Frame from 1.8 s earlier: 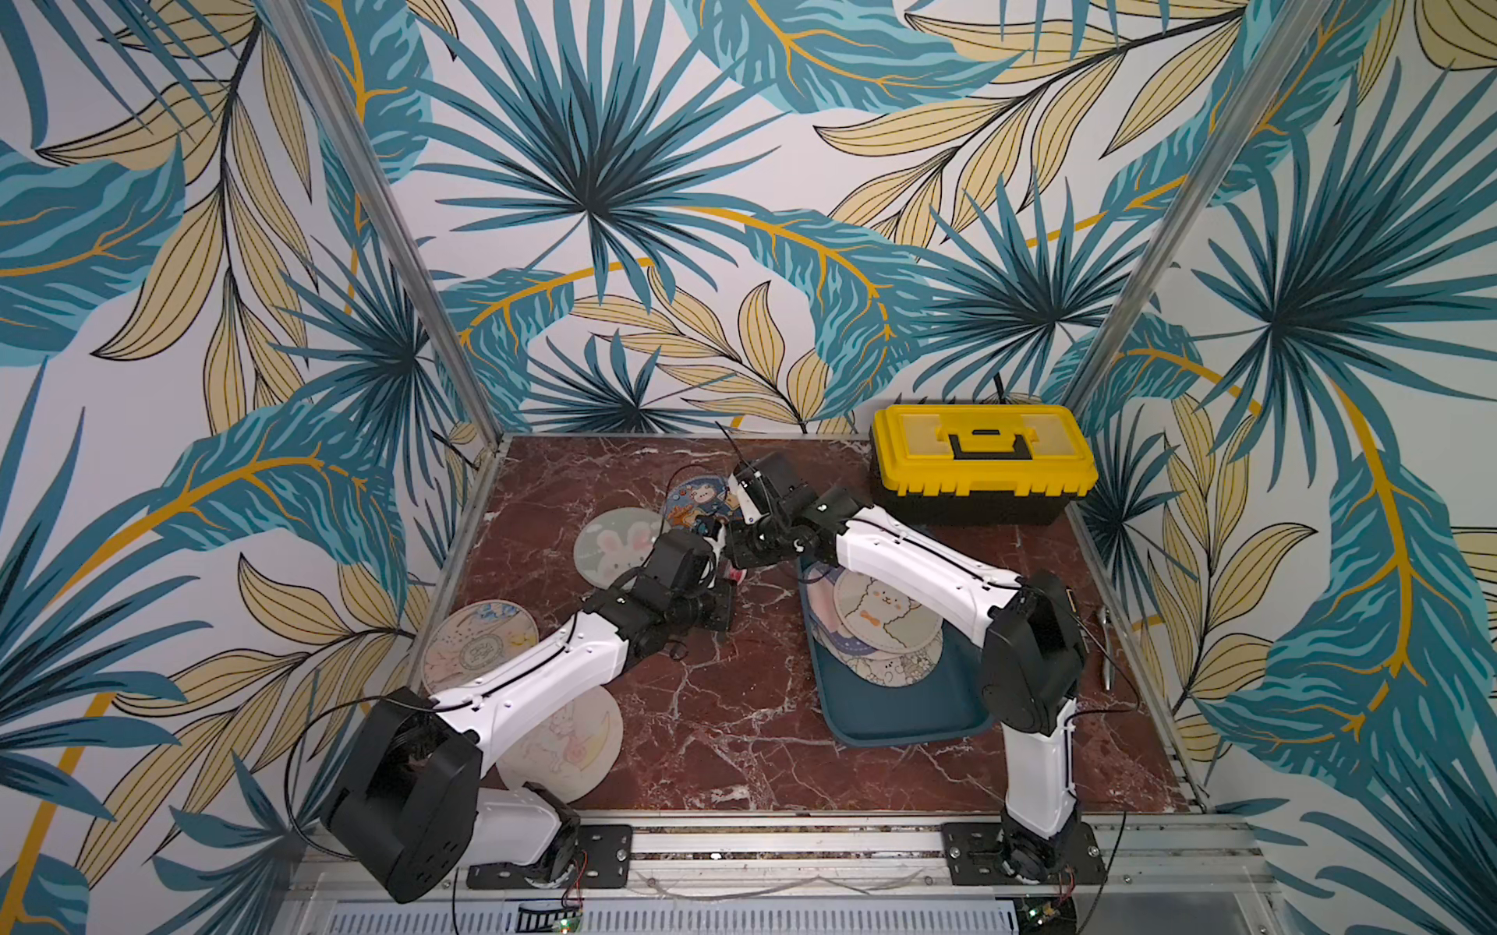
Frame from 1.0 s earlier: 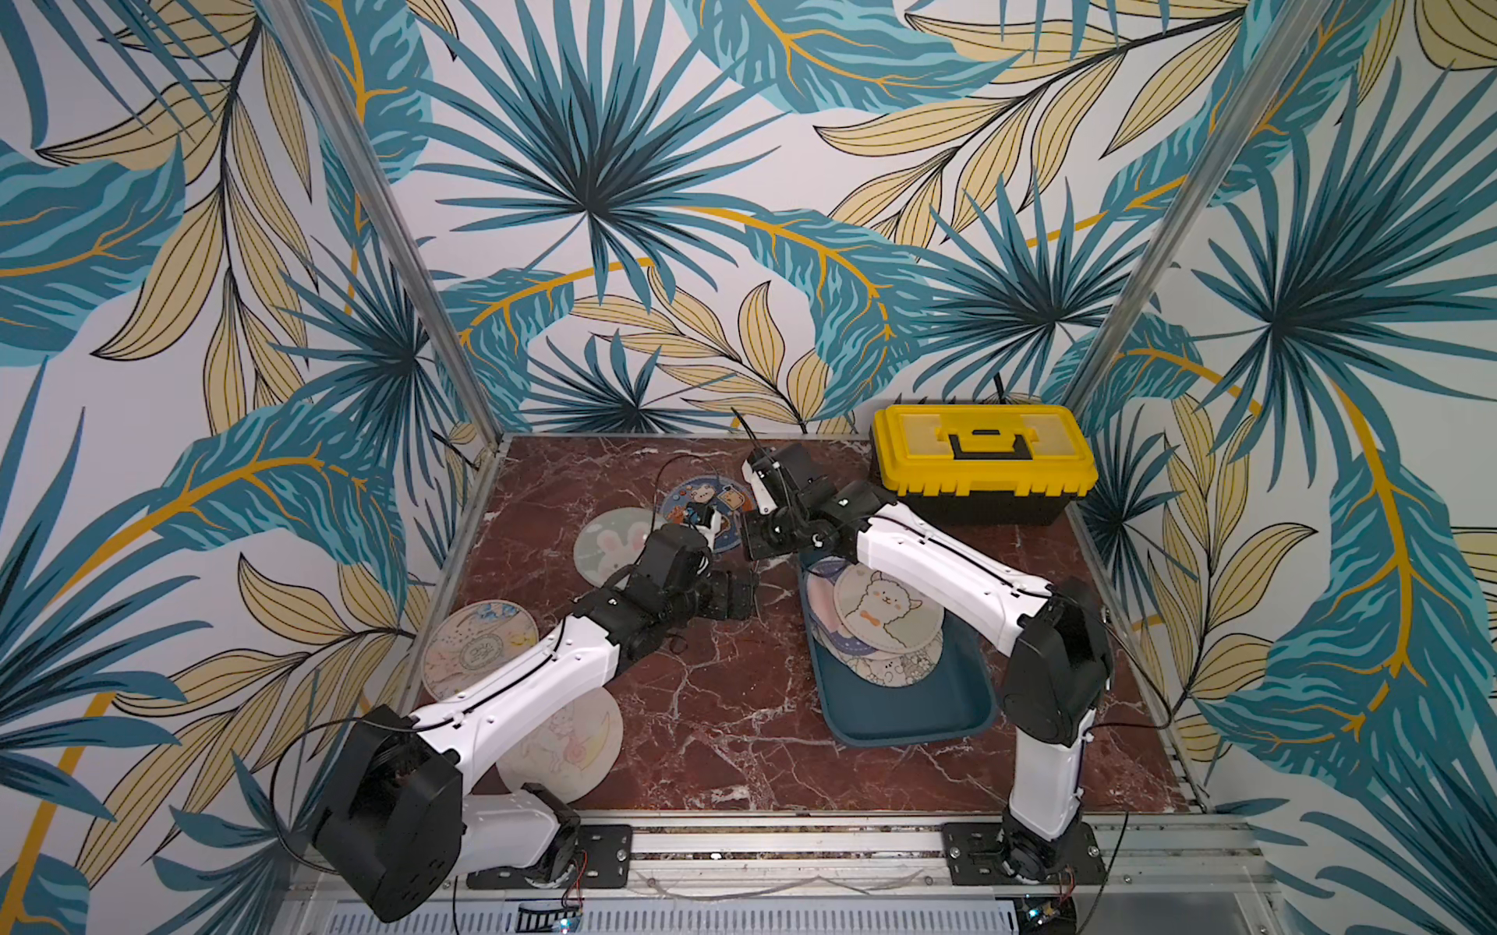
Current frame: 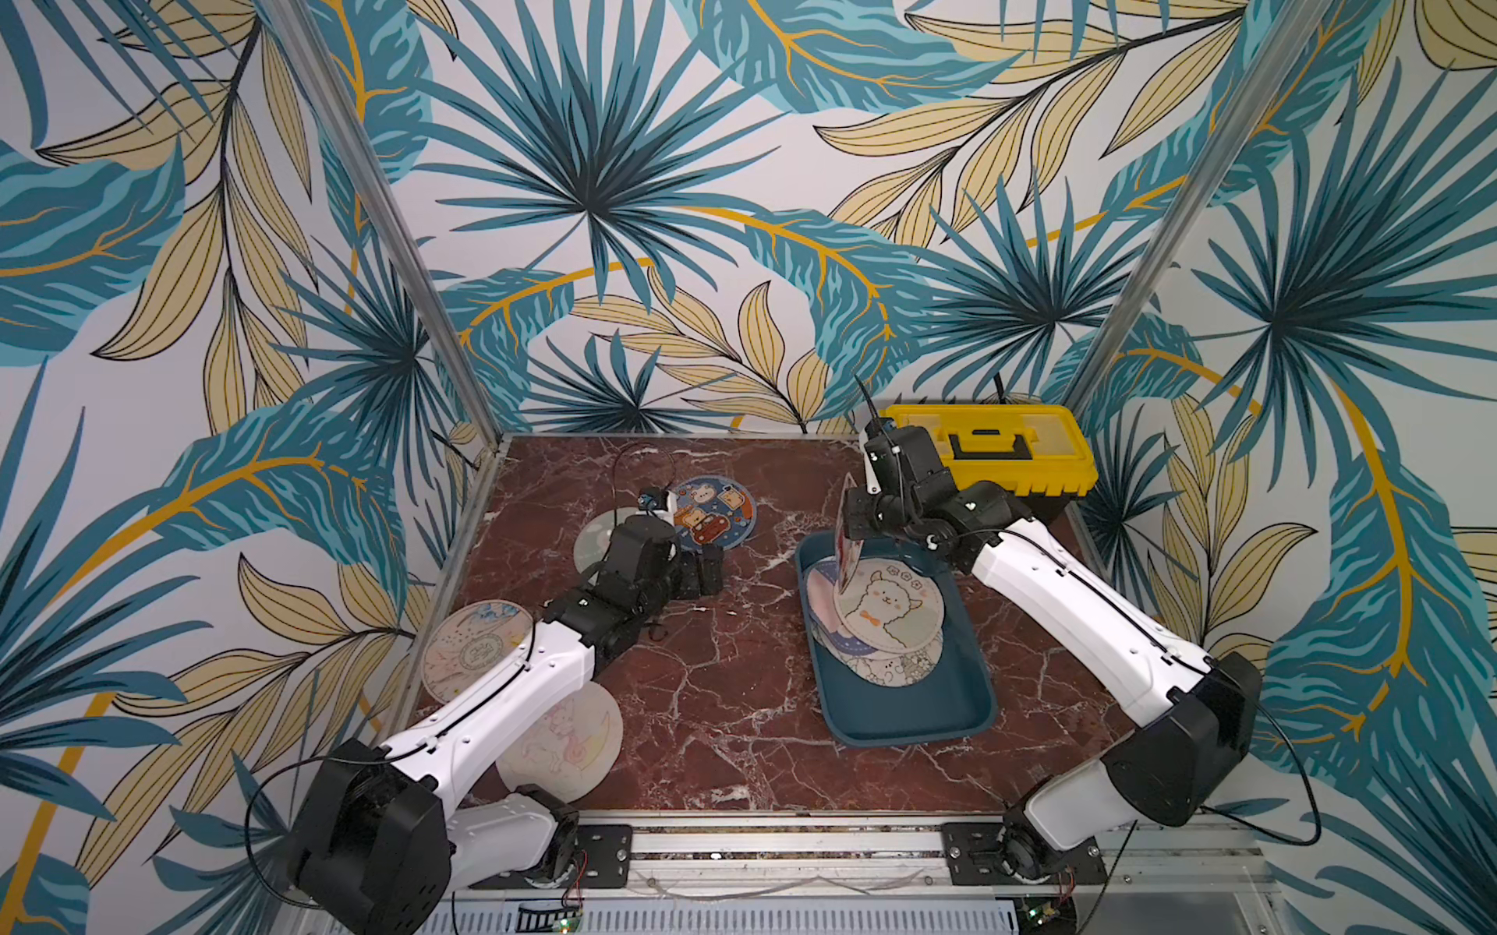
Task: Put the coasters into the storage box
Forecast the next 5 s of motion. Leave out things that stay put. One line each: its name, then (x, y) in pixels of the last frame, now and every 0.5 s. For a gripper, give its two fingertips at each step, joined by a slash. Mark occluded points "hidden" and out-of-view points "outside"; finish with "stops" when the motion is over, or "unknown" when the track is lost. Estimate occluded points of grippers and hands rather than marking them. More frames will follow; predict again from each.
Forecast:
red floral coaster: (847, 538) (842, 587) (860, 602) (874, 612) stops
robot's left gripper: (661, 553)/(720, 551) (659, 554)/(717, 552) (659, 556)/(718, 553) (661, 560)/(719, 557) (655, 560)/(713, 556) (646, 559)/(703, 552) (628, 573)/(686, 562) (618, 564)/(674, 555) stops
robot's right gripper: (855, 505)/(856, 505) (864, 551)/(865, 551) (909, 586)/(910, 586) (894, 608)/(908, 608) (885, 594)/(937, 597) (860, 565)/(912, 569) (808, 520)/(856, 522) (758, 526)/(805, 521) stops

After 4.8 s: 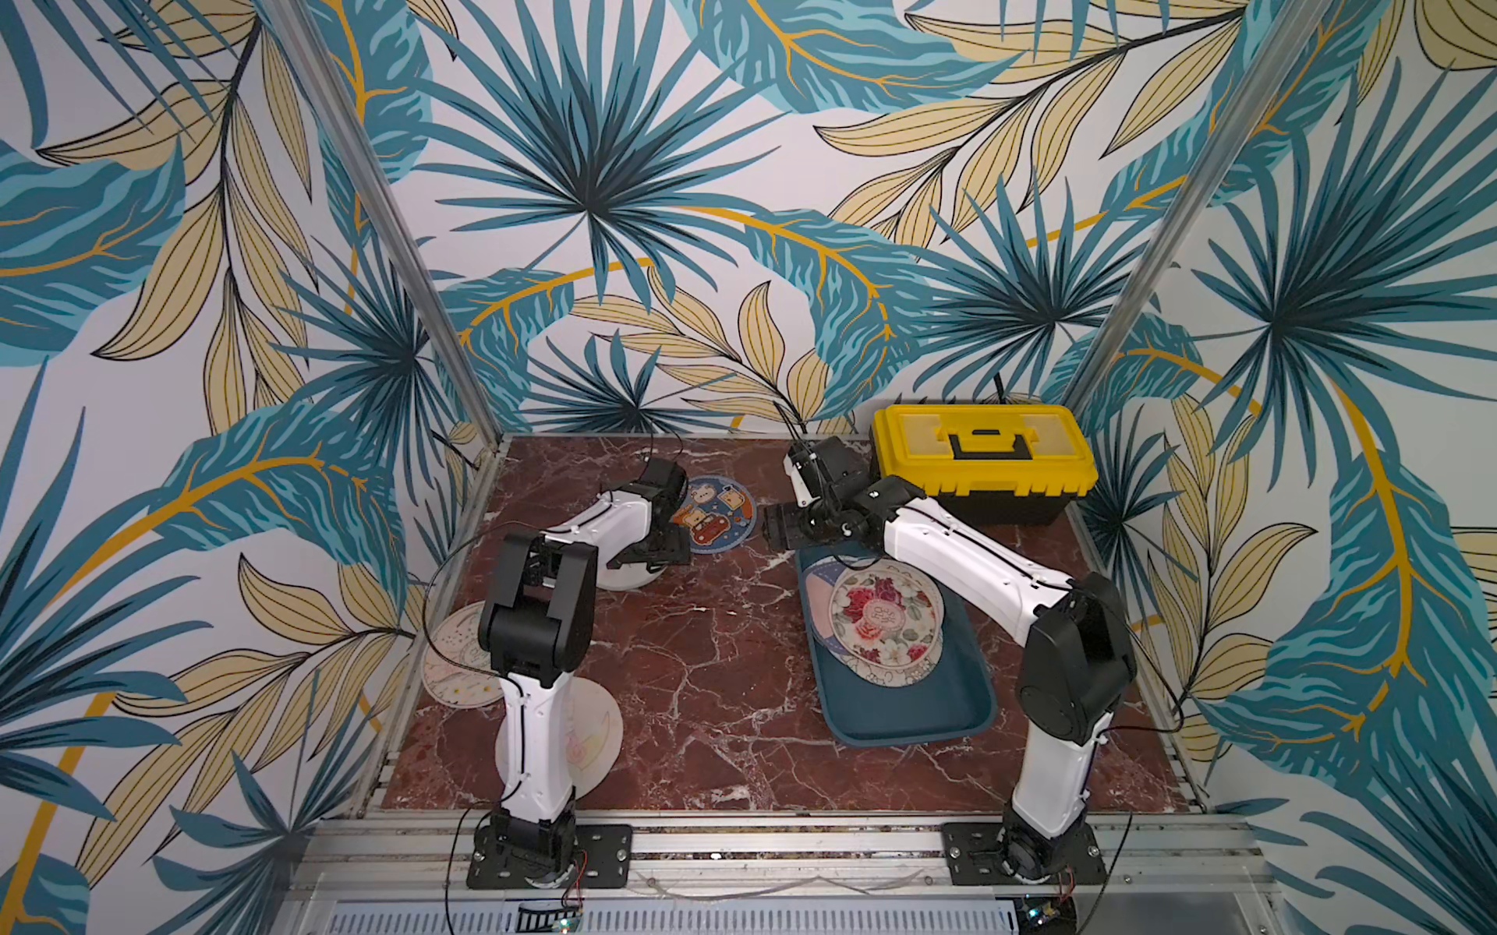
pale green bunny coaster: (618, 547) (618, 547) (618, 547) (613, 549) (637, 545) (682, 537) (727, 529) (738, 536) (747, 543) (767, 540) (798, 528)
robot's left gripper: (623, 561)/(673, 558) (632, 560)/(671, 557) (644, 560)/(661, 559) (647, 560)/(649, 560) (645, 551)/(647, 551) (678, 553)/(680, 554) (723, 565)/(725, 566) (744, 567)/(746, 567) (748, 565)/(751, 565) (720, 551)/(769, 565) (703, 548)/(757, 559)
robot's right gripper: (764, 532)/(812, 525) (765, 534)/(813, 527) (765, 535)/(813, 527) (765, 536)/(813, 529) (763, 536)/(810, 529) (756, 527)/(803, 522) (746, 517)/(787, 515) (747, 513)/(775, 514) (762, 517)/(763, 517) (769, 517)/(770, 517) (800, 496)/(801, 496)

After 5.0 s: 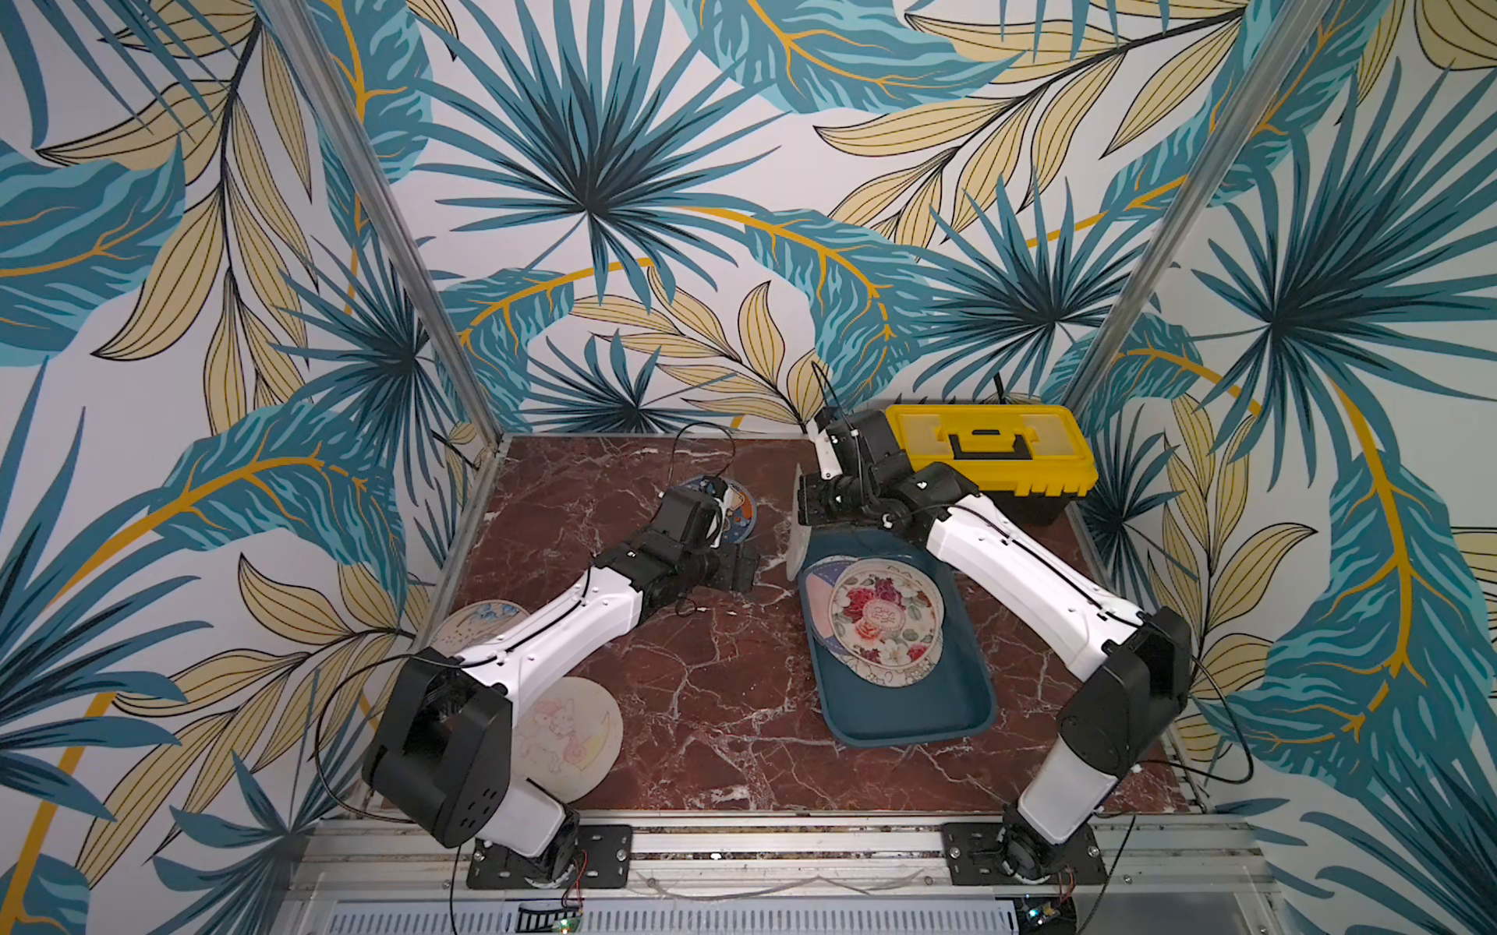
pale green bunny coaster: (798, 528) (847, 542) (842, 566) (856, 584) (865, 597) (873, 608) stops
robot's right gripper: (800, 496)/(801, 496) (847, 517)/(849, 517) (849, 532)/(850, 532) (887, 568)/(888, 568) (907, 591)/(908, 591) (892, 603)/(920, 602) (899, 595)/(940, 593) (874, 565)/(920, 565) (861, 558)/(907, 558) stops

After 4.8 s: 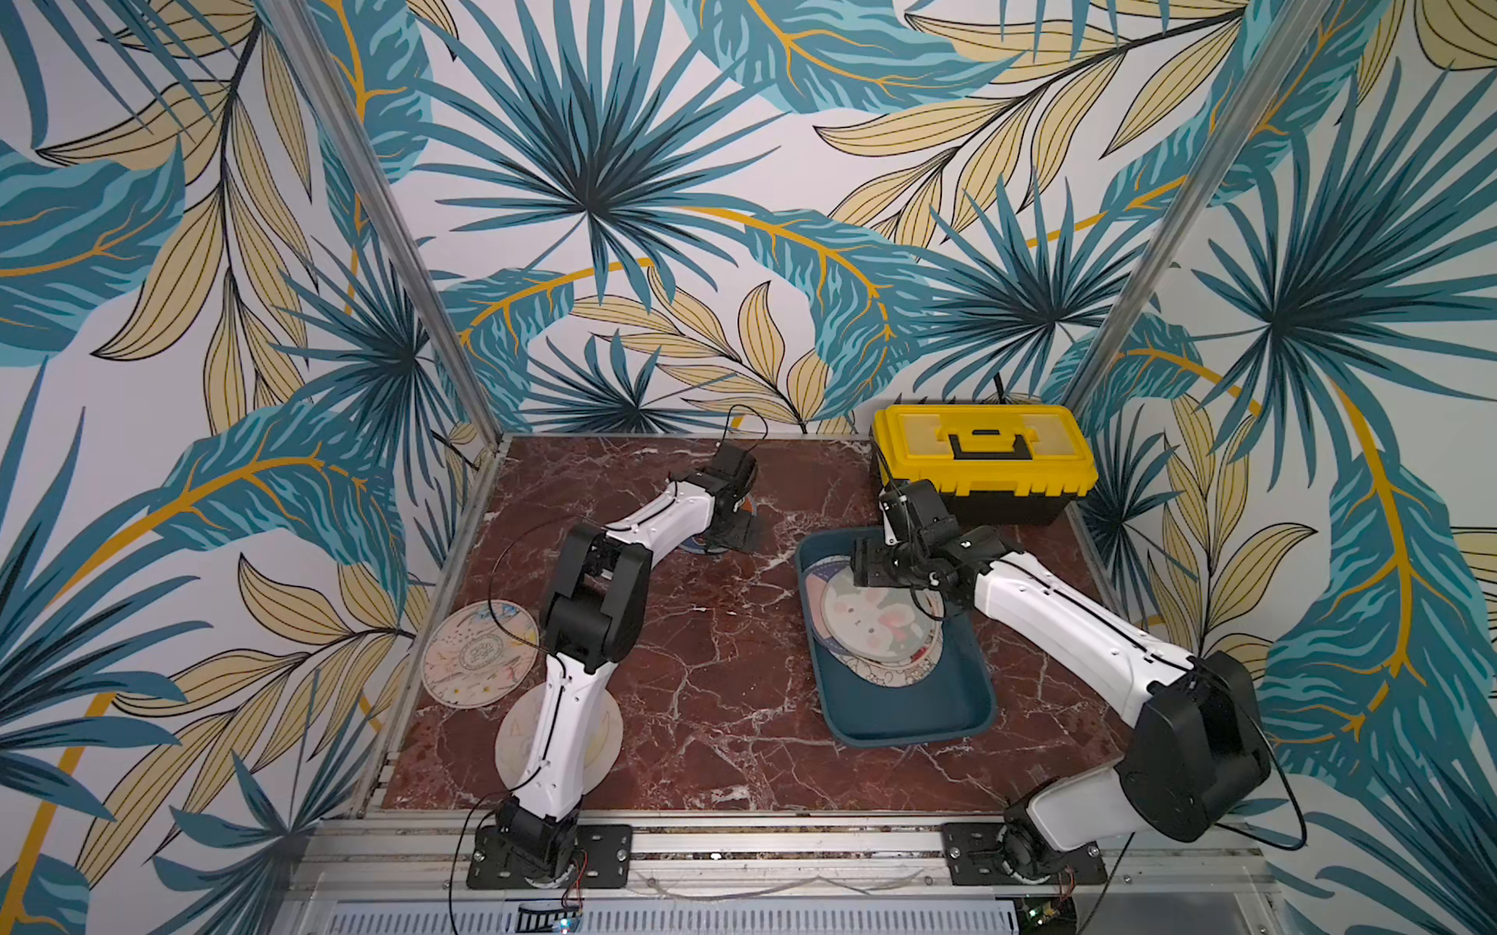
blue cartoon coaster: (711, 512) (711, 514) (711, 517) (711, 517) (711, 517) (711, 517) (708, 517) (706, 517) (708, 518) (742, 515) (762, 515)
robot's left gripper: (696, 528)/(745, 541) (694, 530)/(742, 540) (700, 532)/(730, 537) (697, 532)/(741, 541) (690, 537)/(733, 548) (702, 539)/(730, 548) (704, 540)/(714, 543) (706, 539)/(708, 540) (694, 537)/(696, 537) (713, 543)/(715, 544) (744, 547)/(747, 548)
robot's right gripper: (853, 562)/(897, 564) (852, 563)/(897, 565) (851, 562)/(895, 563) (848, 562)/(893, 563) (847, 564)/(891, 565) (847, 565)/(891, 565) (845, 566)/(890, 566) (842, 558)/(886, 558) (830, 546)/(873, 547) (810, 518)/(851, 519) (794, 508)/(834, 510)

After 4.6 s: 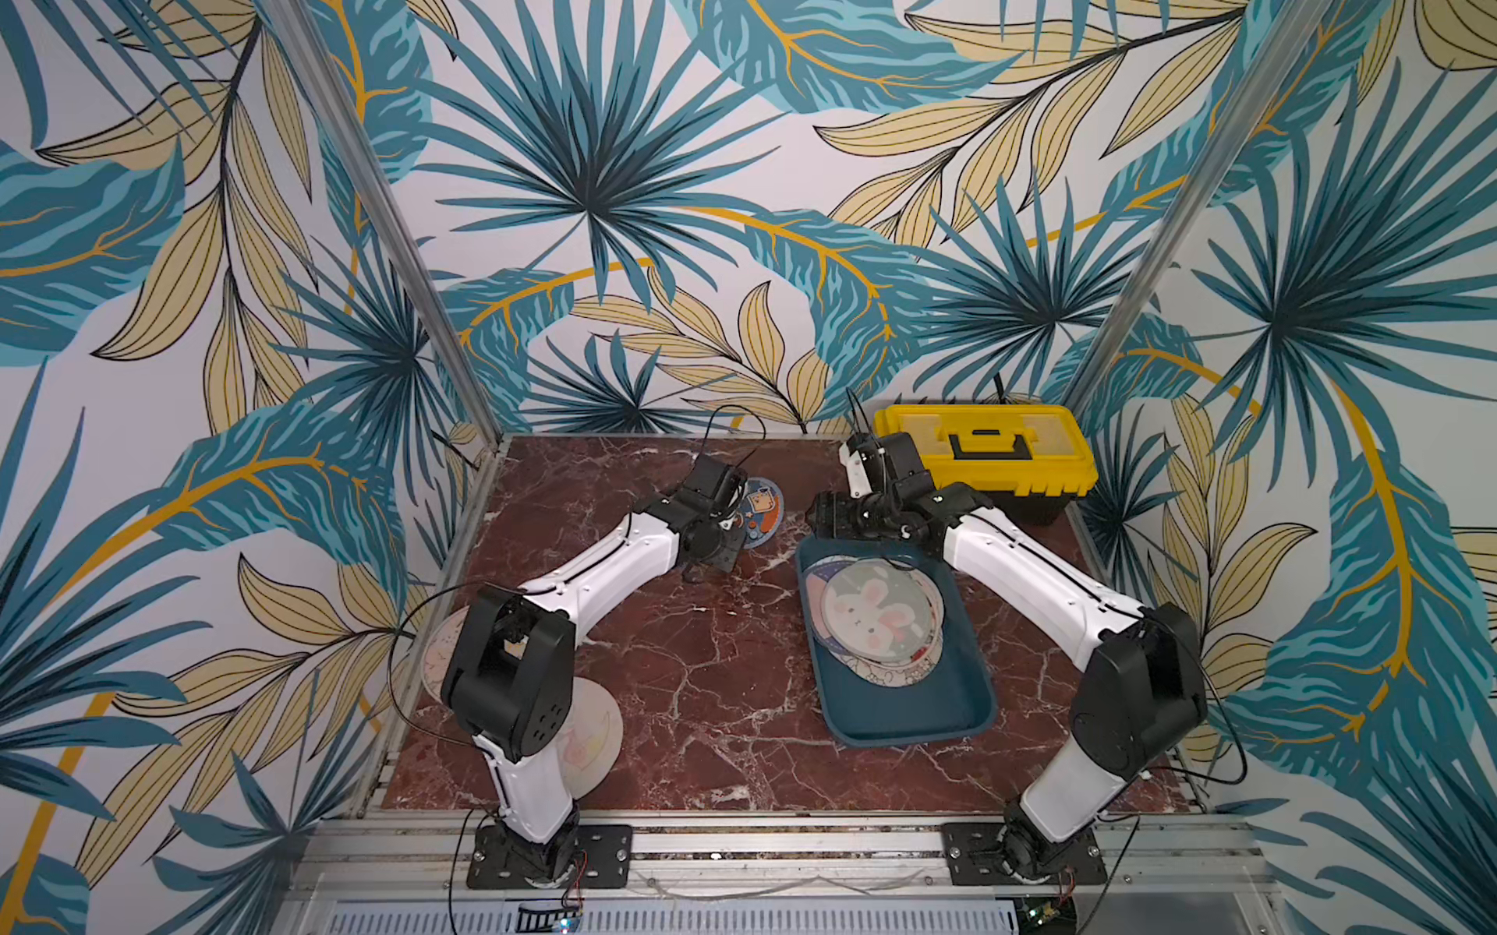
blue cartoon coaster: (748, 514) (765, 515) (781, 516) (798, 517) (819, 513) (841, 512) (855, 552) (841, 574) (840, 590) (863, 594) (877, 607)
robot's left gripper: (721, 545)/(723, 546) (751, 550)/(753, 551) (771, 557)/(773, 559) (771, 556)/(773, 557) (750, 542)/(790, 560) (727, 527)/(782, 547) (709, 525)/(765, 537) stops
robot's right gripper: (806, 517)/(848, 518) (792, 504)/(832, 507) (790, 508)/(825, 511) (809, 507)/(810, 507) (819, 498)/(820, 498) (845, 494)/(847, 494) (862, 535)/(863, 534) (846, 551)/(847, 551) (853, 563)/(854, 563) (892, 571)/(894, 571) (886, 593)/(889, 593)

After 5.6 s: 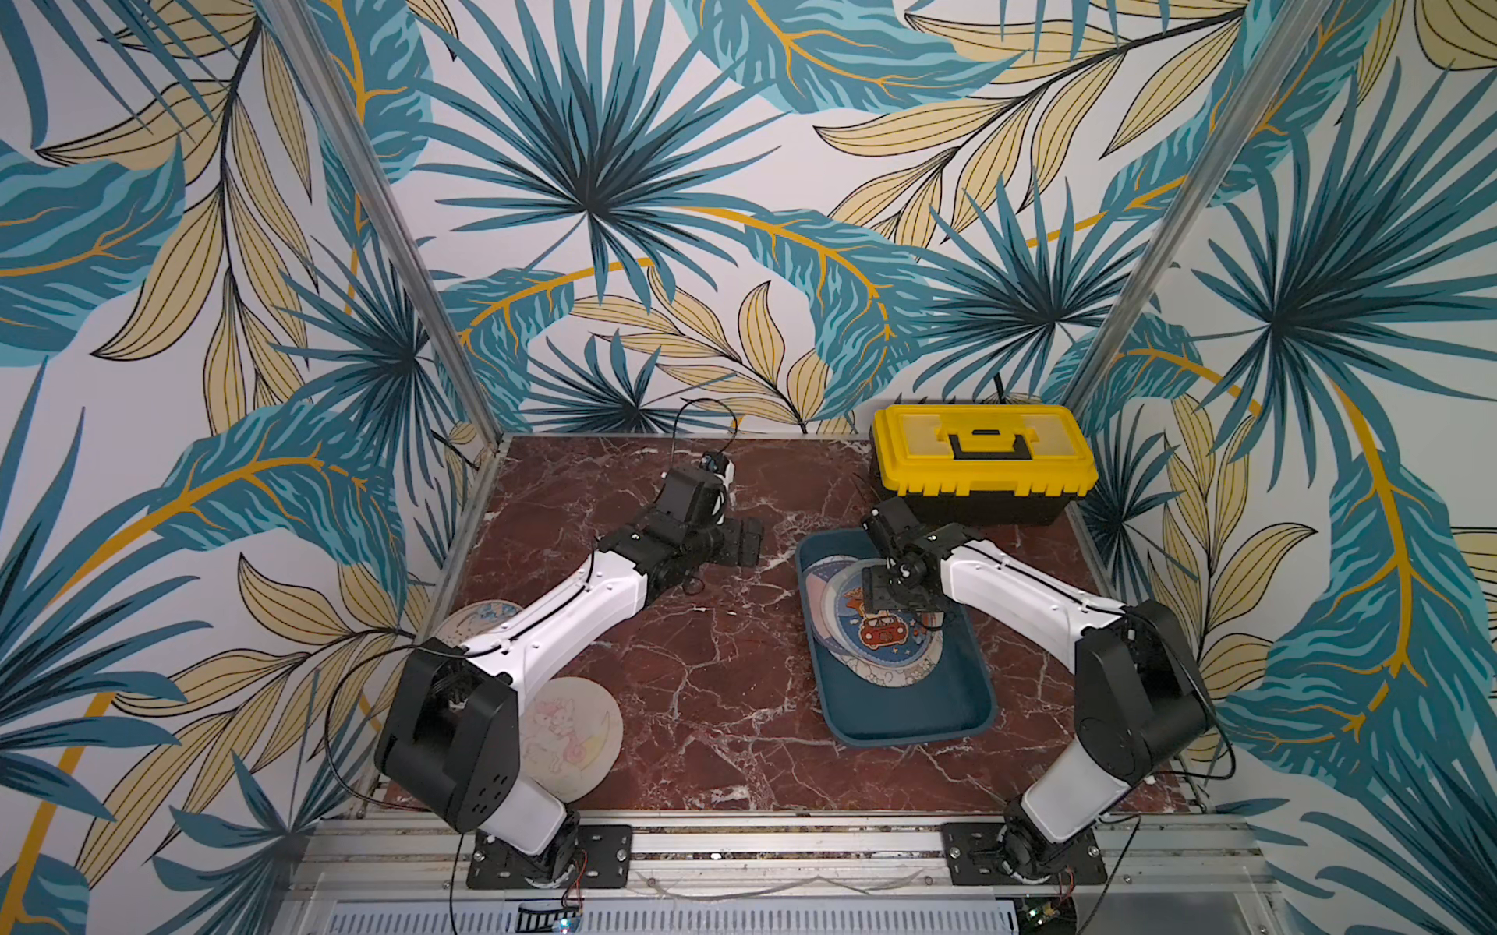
robot's left gripper: (705, 522)/(761, 532) (702, 522)/(759, 532) (681, 544)/(740, 546) (639, 610)/(700, 602) (607, 674)/(670, 659) (583, 725)/(643, 703) (570, 753)/(621, 728) (586, 745)/(638, 715) (590, 749)/(637, 712) (609, 734)/(629, 715) (616, 726)/(629, 715)
robot's right gripper: (875, 599)/(923, 598) (892, 587)/(952, 585) (864, 570)/(922, 571) (815, 561)/(869, 558) (781, 553)/(833, 546) (775, 556)/(826, 548) (771, 554)/(821, 546) (762, 558)/(809, 548) stops

